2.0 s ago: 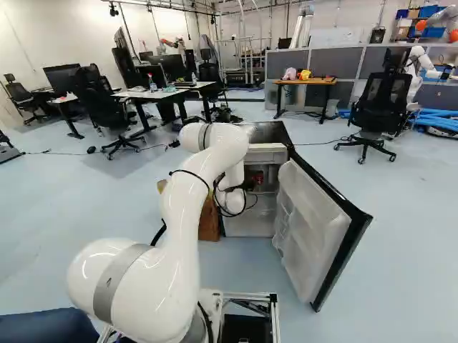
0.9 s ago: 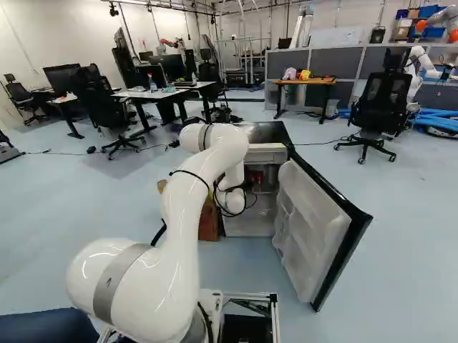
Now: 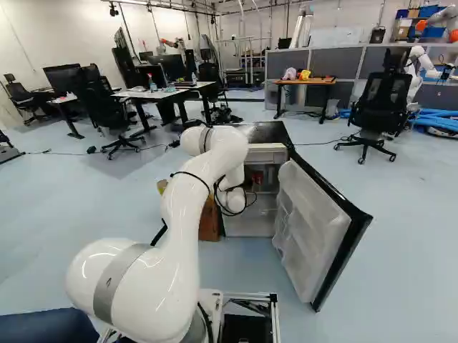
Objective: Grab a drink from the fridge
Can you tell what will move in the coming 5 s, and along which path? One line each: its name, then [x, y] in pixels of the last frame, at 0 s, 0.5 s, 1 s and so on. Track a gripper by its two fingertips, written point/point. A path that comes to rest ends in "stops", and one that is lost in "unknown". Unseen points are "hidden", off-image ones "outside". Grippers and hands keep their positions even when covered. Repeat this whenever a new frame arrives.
red soda can: [243, 179] [243, 179] [243, 179] [243, 179] [242, 179] [241, 179] [239, 179] [238, 180] [236, 181] [234, 182] [232, 181]
black gripper with red fingertips: [235, 180]/[252, 182] [235, 180]/[251, 181] [235, 179]/[250, 180] [238, 179]/[247, 180] [238, 179]/[247, 179] [237, 179]/[245, 179] [235, 179]/[243, 180] [233, 180]/[242, 181] [232, 181]/[241, 182] [229, 182]/[240, 183] [227, 181]/[238, 181]

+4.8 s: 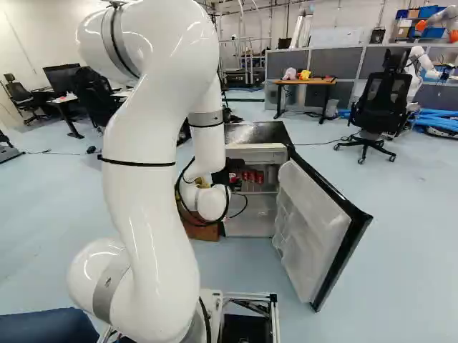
red soda can: [233, 182] [231, 178] [230, 172] [230, 166] [229, 161] [230, 155] [231, 150] [232, 144] [234, 138] [236, 136] [238, 135]
black gripper with red fingertips: [228, 182]/[238, 183] [226, 178]/[237, 179] [225, 172]/[235, 173] [224, 166]/[235, 166] [223, 161]/[235, 161] [224, 155]/[236, 155] [226, 149]/[238, 149] [227, 142]/[239, 142] [229, 137]/[241, 136] [231, 134]/[243, 133] [232, 133]/[244, 133]

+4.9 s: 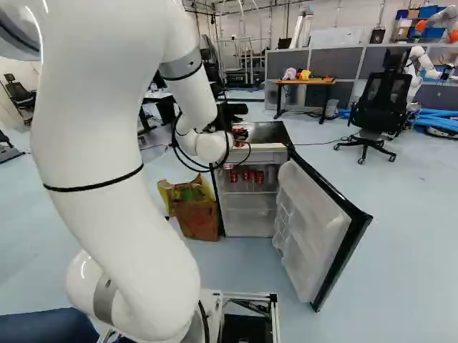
black gripper with red fingertips: [232, 134]/[244, 133] [232, 132]/[245, 131] [233, 130]/[245, 129] [234, 129]/[246, 128] [234, 130]/[247, 129] [233, 131]/[248, 130] [230, 132]/[251, 131] [226, 133]/[253, 133] [225, 135]/[254, 135] [230, 136]/[261, 136] [238, 138]/[271, 139]

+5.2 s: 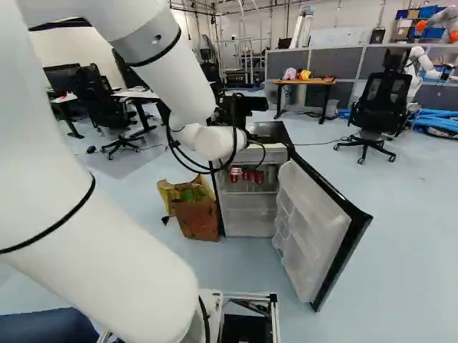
black gripper with red fingertips: [242, 139]/[275, 140] [252, 140]/[285, 144] [266, 144]/[299, 151] [278, 150]/[311, 160] [291, 156]/[322, 169] [305, 158]/[335, 175] [317, 161]/[346, 180] [326, 160]/[357, 181] [336, 160]/[368, 182] [339, 161]/[371, 184] [336, 162]/[366, 186]

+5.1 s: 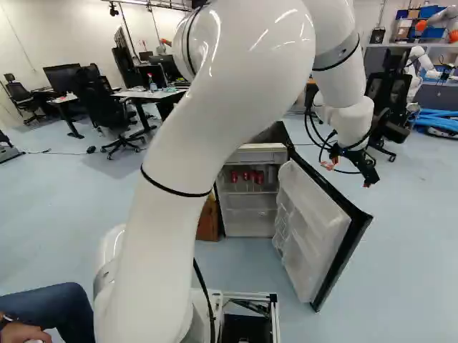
black fridge door with white lining: [318, 229] [318, 229] [318, 229] [318, 229] [313, 230] [299, 232] [287, 231] [277, 229] [268, 225] [261, 223] [258, 220]
black gripper with red fingertips: [335, 162]/[366, 186] [328, 166]/[358, 191] [323, 169]/[352, 195] [320, 170]/[349, 197] [316, 173]/[344, 200] [310, 177]/[337, 204] [303, 180]/[330, 207] [296, 183]/[322, 209] [286, 186]/[314, 210] [276, 188]/[306, 211] [267, 191]/[299, 210]

